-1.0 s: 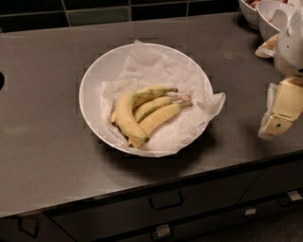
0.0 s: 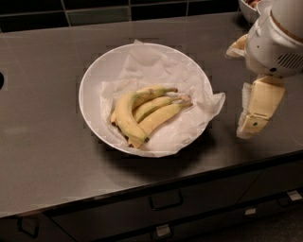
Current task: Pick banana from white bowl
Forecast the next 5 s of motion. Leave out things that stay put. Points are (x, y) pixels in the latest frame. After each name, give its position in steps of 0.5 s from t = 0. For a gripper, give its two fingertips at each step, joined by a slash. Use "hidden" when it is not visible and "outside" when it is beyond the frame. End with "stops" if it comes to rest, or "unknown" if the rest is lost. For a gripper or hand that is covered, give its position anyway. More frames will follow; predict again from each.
robot gripper: (242, 136)/(228, 54) (227, 134)/(215, 54) (211, 132)/(202, 54) (172, 122)/(177, 49) (137, 113)/(150, 43) (129, 116)/(145, 48) (111, 121)/(134, 60) (101, 121)/(130, 71) (98, 117)/(130, 76) (103, 119)/(135, 82) (108, 121)/(140, 89)

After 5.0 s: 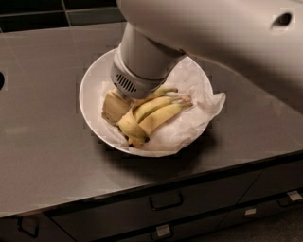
curved yellow banana: (129, 115) (129, 115) (129, 115) (129, 115) (129, 115) (131, 113) (134, 108) (140, 101) (155, 89) (152, 84) (153, 78)
robot gripper: (108, 121)/(140, 89) (110, 128)/(141, 98) (112, 131)/(142, 102) (115, 134)/(143, 106) (121, 136)/(142, 111) (127, 136)/(142, 117) (132, 130)/(144, 115) (140, 124)/(151, 106) (156, 112)/(166, 93) (159, 108)/(167, 87) (161, 104)/(169, 82)

